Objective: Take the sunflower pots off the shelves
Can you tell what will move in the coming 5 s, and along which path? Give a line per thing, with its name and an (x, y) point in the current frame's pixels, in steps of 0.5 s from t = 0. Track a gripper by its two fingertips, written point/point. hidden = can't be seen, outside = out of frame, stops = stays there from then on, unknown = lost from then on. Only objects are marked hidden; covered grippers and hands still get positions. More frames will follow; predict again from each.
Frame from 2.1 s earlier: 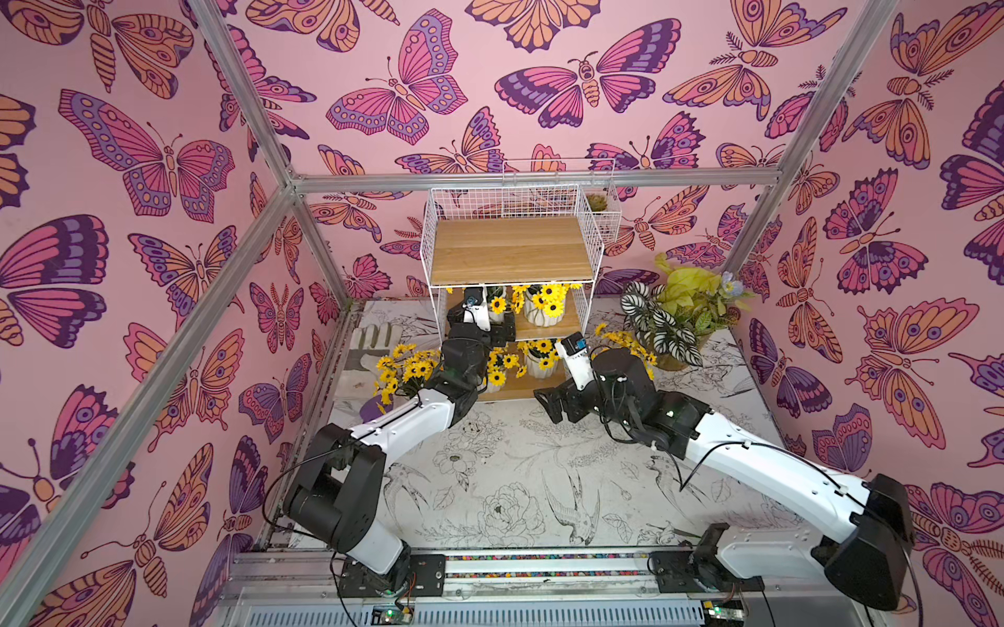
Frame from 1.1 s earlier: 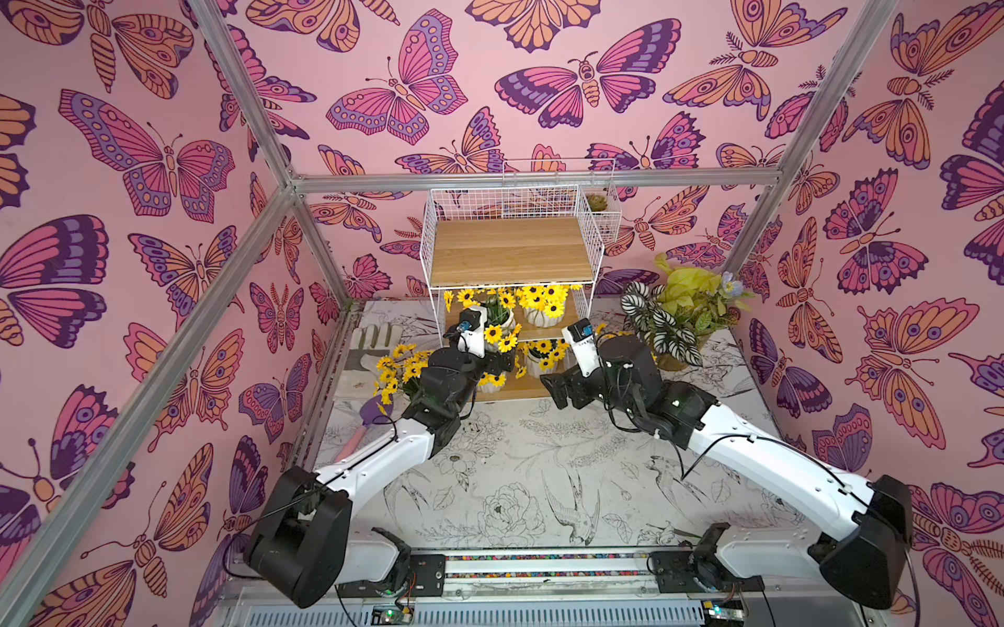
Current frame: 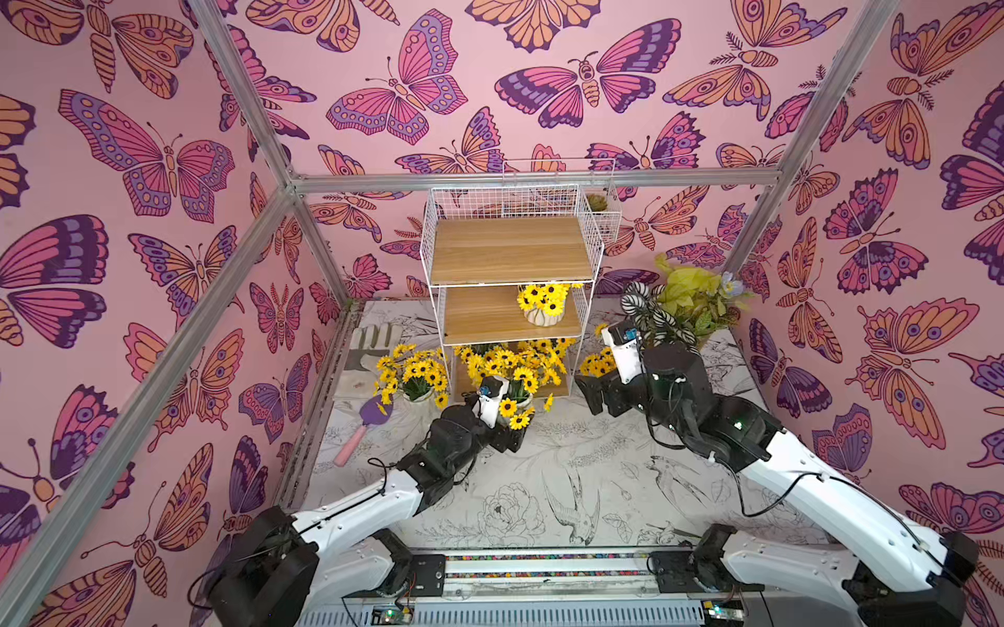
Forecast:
sunflowers in white pot: (516, 387) (560, 423) (594, 426) (625, 426) (638, 427) (646, 427) (653, 425) (660, 421) stops
robot's left gripper: (499, 392)/(533, 413) (542, 427)/(568, 455) (585, 431)/(607, 461) (617, 424)/(637, 455) (645, 414)/(664, 444) (649, 413)/(668, 447) (637, 417)/(656, 452) (645, 414)/(664, 449) (623, 421)/(643, 456) (569, 433)/(595, 467) (522, 399)/(559, 431)
robot's right gripper: (576, 378)/(615, 357) (595, 374)/(639, 356) (611, 371)/(658, 355) (622, 369)/(670, 355) (623, 372)/(671, 360) (623, 376)/(671, 364) (621, 380)/(667, 368) (621, 382)/(668, 369) (619, 385)/(665, 372) (585, 377)/(627, 360) (545, 372)/(585, 352)

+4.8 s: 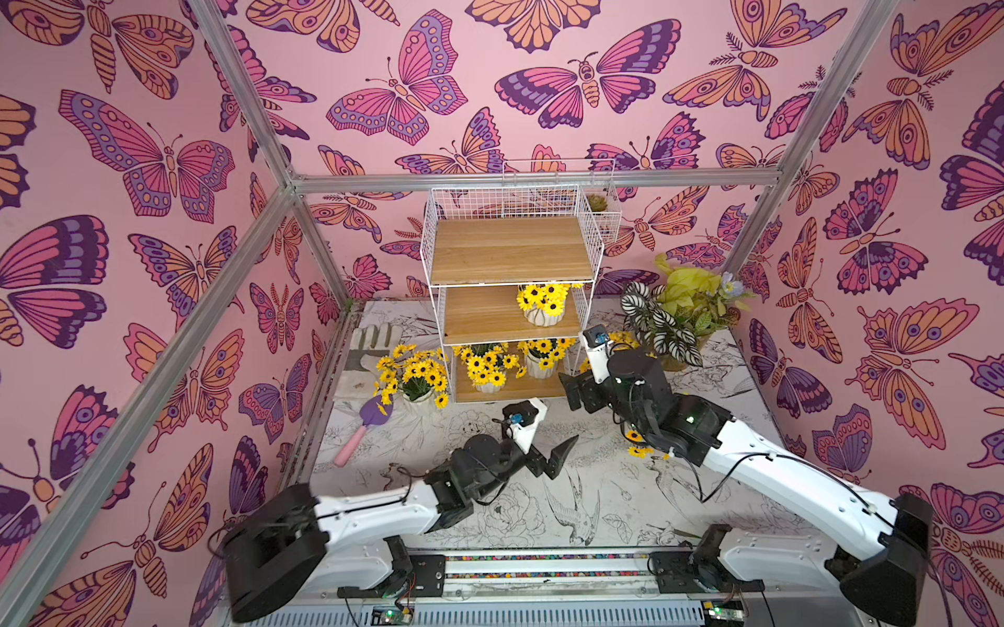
robot's left gripper: (543, 404)/(578, 438) (496, 404)/(536, 435) (491, 404)/(531, 435) (491, 396)/(532, 425) (483, 387)/(526, 413) (485, 385)/(526, 410) (487, 384)/(528, 407) (488, 382)/(528, 405) (487, 382)/(528, 404) (487, 382)/(528, 404) (478, 378)/(520, 396)
robot's right gripper: (560, 375)/(600, 356) (530, 356)/(571, 337) (517, 342)/(559, 328) (511, 330)/(553, 319) (514, 318)/(557, 311) (515, 308)/(557, 303) (517, 296)/(559, 294) (513, 288)/(556, 286) (511, 285)/(551, 283) (511, 285)/(551, 283) (513, 299)/(553, 292)

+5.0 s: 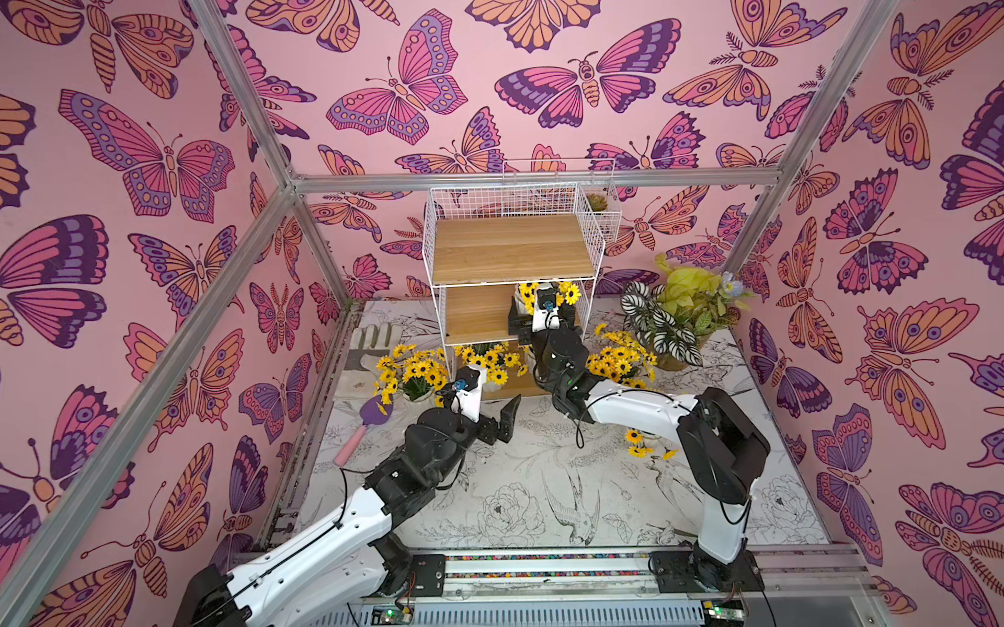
sunflowers in white pot: (544, 303) (542, 307) (540, 312) (539, 319) (543, 328) (525, 351) (496, 381) (468, 393) (442, 400) (427, 403) (420, 406)
robot's left gripper: (478, 378)/(520, 396) (471, 373)/(514, 389) (468, 372)/(511, 386) (466, 369)/(510, 383) (453, 374)/(498, 387) (442, 384)/(487, 396) (425, 398)/(471, 409) (423, 403)/(468, 413) stops
robot's right gripper: (513, 299)/(553, 292) (510, 316)/(550, 306) (510, 323)/(550, 310) (514, 337)/(552, 319) (520, 355)/(556, 333) (509, 382)/(540, 357) (485, 416)/(513, 389) (459, 433)/(485, 407) (435, 437)/(458, 412) (417, 437)/(439, 412) (411, 439)/(430, 412)

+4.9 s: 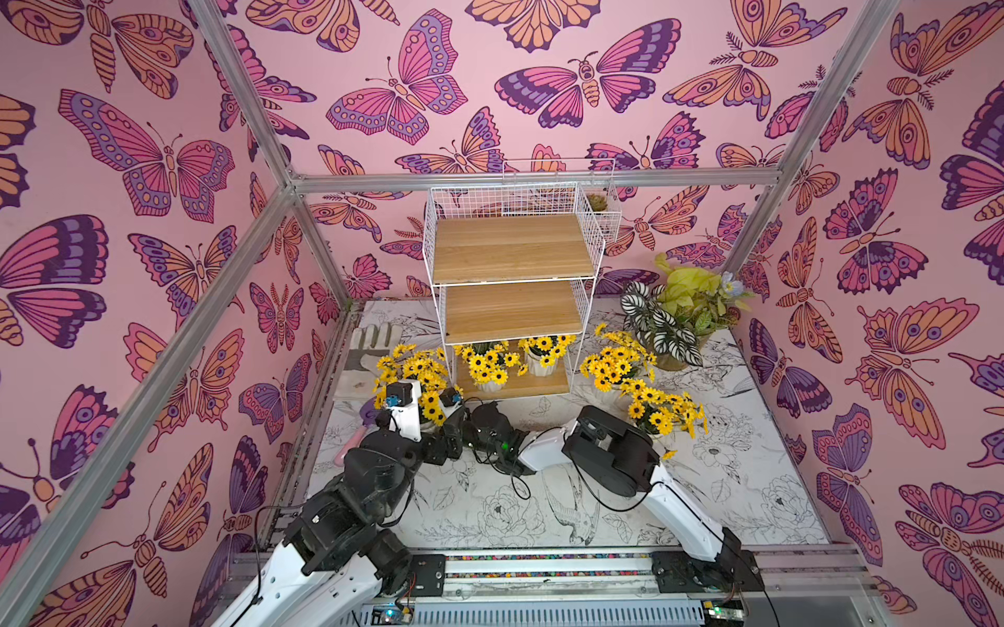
robot's left gripper: (416, 402)/(463, 408) (416, 406)/(463, 410) (415, 412)/(461, 417) (406, 416)/(453, 420) (405, 411)/(453, 414) (430, 395)/(477, 398) (453, 399)/(495, 403) (474, 404)/(512, 409) (485, 388)/(523, 392) (477, 375)/(514, 375) (476, 373)/(512, 371)
robot's right gripper: (412, 438)/(431, 412) (407, 443)/(426, 414) (406, 445)/(425, 414) (414, 455)/(434, 423) (447, 466)/(468, 434) (491, 444)/(520, 412) (543, 433)/(579, 405) (556, 421)/(594, 398) (556, 418)/(594, 397) (553, 419)/(590, 399) (548, 415)/(585, 395)

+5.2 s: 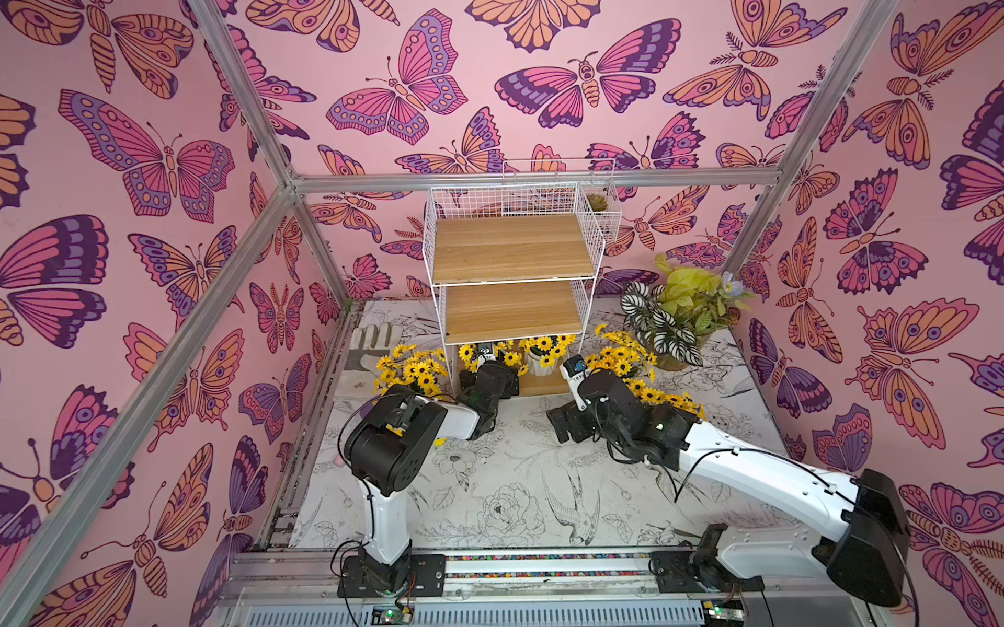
sunflowers in white pot: (489, 362) (490, 361) (491, 361) (499, 375) (512, 392) (539, 410) (571, 421) (596, 426) (610, 428) stops
robot's left gripper: (477, 371)/(513, 370) (478, 373)/(513, 372) (482, 371)/(514, 372) (485, 387)/(518, 391) (494, 408)/(528, 419) (523, 421)/(555, 439) (556, 430)/(587, 453) (575, 430)/(606, 453) (596, 428)/(625, 452) (605, 430)/(634, 455) (594, 431)/(627, 459)
robot's right gripper: (548, 414)/(585, 396) (544, 414)/(581, 397) (544, 414)/(581, 397) (551, 411)/(588, 395) (571, 406)/(612, 391) (613, 407)/(657, 396) (636, 414)/(683, 405) (645, 416)/(693, 408) (646, 417)/(695, 409) (646, 418)/(695, 411) (638, 417)/(686, 410)

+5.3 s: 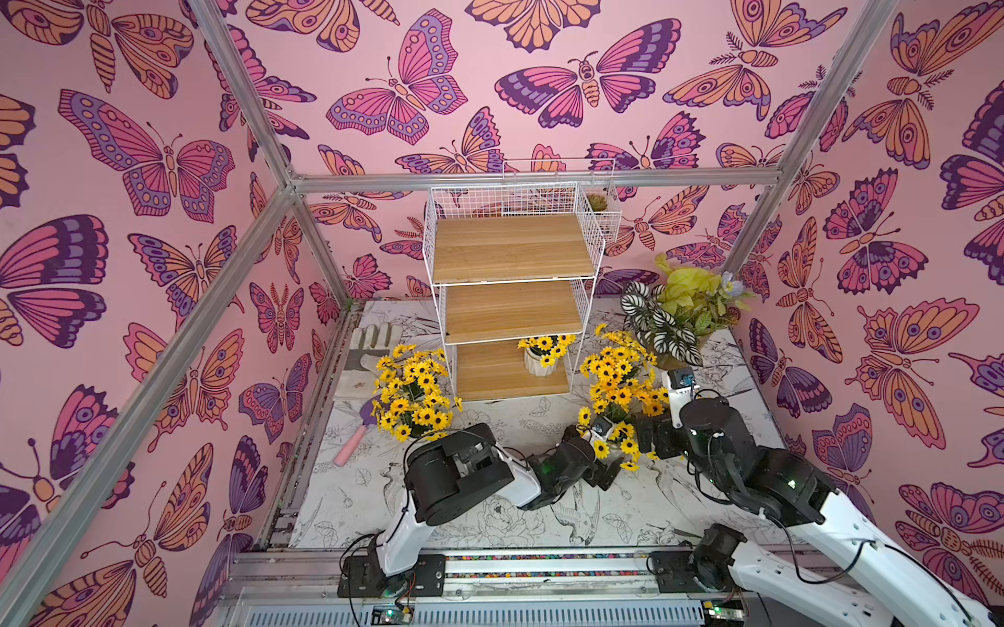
robot's left gripper: (593, 433)/(625, 461) (558, 428)/(594, 455) (499, 434)/(537, 458) (481, 440)/(520, 463) (477, 440)/(516, 462) (467, 438)/(507, 457) stops
robot's right gripper: (632, 415)/(677, 405) (601, 405)/(642, 390) (561, 400)/(599, 384) (521, 403)/(556, 386) (509, 390)/(544, 379) (512, 370)/(549, 366) (516, 361)/(552, 360) (517, 353)/(552, 354) stops

